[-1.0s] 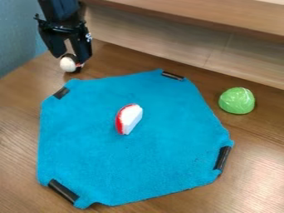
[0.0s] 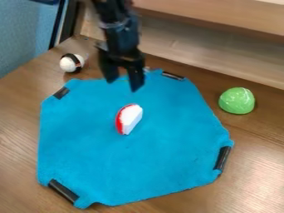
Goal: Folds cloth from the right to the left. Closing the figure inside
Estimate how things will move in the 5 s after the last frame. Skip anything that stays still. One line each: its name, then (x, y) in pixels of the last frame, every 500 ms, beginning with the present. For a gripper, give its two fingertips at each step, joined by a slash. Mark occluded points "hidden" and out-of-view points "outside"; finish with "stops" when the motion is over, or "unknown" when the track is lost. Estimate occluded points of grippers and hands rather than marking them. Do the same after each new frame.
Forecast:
blue cloth with black taped corners: (129, 138) (129, 138) (129, 138) (129, 138) (129, 138) (129, 138) (130, 139) (132, 139) (122, 138) (114, 136) (109, 131)
black robot gripper: (111, 82)/(134, 91) (146, 104)/(171, 117) (175, 122)/(205, 138) (188, 132)/(217, 148) (201, 143)/(229, 158) (214, 154)/(241, 169) (220, 159)/(238, 168) (224, 162)/(232, 166) (203, 148)/(209, 150) (173, 116)/(178, 118) (144, 100)/(149, 101)

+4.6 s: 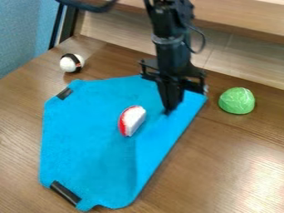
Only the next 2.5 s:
blue cloth with black taped corners: (112, 135) (108, 130) (103, 125) (99, 123) (95, 124) (91, 124)
black robot gripper: (167, 110)/(172, 111) (139, 97)/(144, 99) (110, 85)/(115, 86) (93, 86)/(98, 87) (82, 95)/(87, 96) (74, 102)/(79, 104)

